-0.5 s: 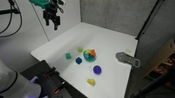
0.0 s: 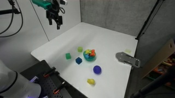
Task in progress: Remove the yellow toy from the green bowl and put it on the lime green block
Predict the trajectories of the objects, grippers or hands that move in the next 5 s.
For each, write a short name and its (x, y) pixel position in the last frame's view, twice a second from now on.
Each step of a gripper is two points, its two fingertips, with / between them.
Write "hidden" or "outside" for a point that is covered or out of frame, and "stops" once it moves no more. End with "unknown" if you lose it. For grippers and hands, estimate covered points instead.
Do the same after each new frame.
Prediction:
yellow star-shaped toy: (88, 52) (88, 52) (88, 52) (88, 52) (88, 52) (88, 52) (88, 52) (88, 51) (86, 46) (82, 42) (79, 44)
gripper: (58, 30)/(51, 26) (70, 29)/(64, 26) (81, 34)/(77, 30) (87, 39)/(83, 35) (89, 45)/(85, 41) (91, 49)/(87, 46) (90, 53)/(87, 49) (90, 53)/(87, 50) (88, 46)/(87, 44) (84, 41)/(82, 40) (81, 43)/(80, 43)

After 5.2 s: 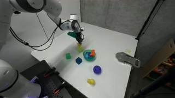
gripper: (81, 45)/(80, 44) (81, 46)/(80, 45) (81, 46)/(80, 46) (81, 46)/(80, 46) (81, 45)/(80, 45) (81, 46)/(80, 46) (83, 43)/(79, 42) (84, 38)/(80, 36) (86, 39)/(82, 36) (86, 40)/(80, 37) (83, 42)/(76, 39)

